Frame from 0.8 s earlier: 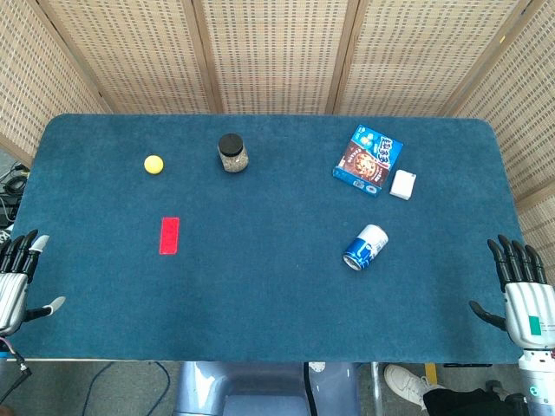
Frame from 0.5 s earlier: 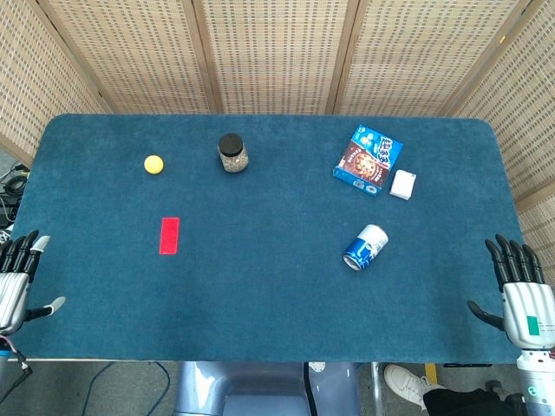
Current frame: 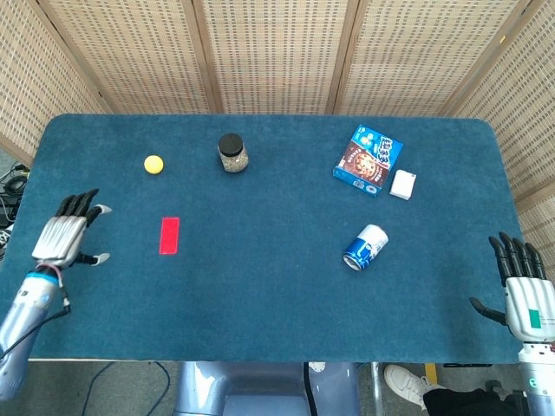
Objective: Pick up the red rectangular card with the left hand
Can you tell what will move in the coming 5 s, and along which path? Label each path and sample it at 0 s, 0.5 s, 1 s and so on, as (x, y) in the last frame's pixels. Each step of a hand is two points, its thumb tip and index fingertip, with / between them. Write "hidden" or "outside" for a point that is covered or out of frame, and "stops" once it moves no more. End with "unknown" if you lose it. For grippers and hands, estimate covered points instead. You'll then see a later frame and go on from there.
red rectangular card: (169, 236) (169, 236) (169, 236) (169, 236) (169, 236) (169, 236) (169, 236) (169, 236) (169, 236) (169, 238) (176, 249)
left robot hand: (108, 255)/(111, 210) (155, 223)/(158, 200) (163, 222)/(166, 208) (172, 226)/(175, 213) (173, 231)/(177, 218) (171, 223)/(174, 211) (173, 222)/(176, 212) (173, 223)/(174, 215) (172, 222)/(172, 217) (174, 225)/(174, 223) (178, 245)/(180, 241)

